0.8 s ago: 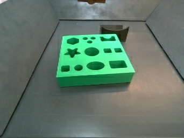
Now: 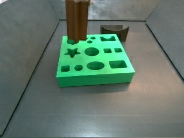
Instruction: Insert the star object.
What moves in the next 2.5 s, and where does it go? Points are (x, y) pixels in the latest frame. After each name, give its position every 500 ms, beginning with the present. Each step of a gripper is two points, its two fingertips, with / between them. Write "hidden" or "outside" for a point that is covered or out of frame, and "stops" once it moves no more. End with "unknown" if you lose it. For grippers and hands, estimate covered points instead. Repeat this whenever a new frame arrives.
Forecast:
brown star peg: (77, 21) (76, 35) (73, 38) (71, 39) (73, 43) (76, 51)
green shape board: (95, 61) (95, 61) (95, 61) (94, 61) (97, 61) (99, 66)
robot gripper: (68, 5)/(87, 5) (69, 22)/(85, 24) (66, 25)/(81, 27) (64, 27)/(78, 27) (66, 35)/(80, 34) (68, 46)/(82, 44)

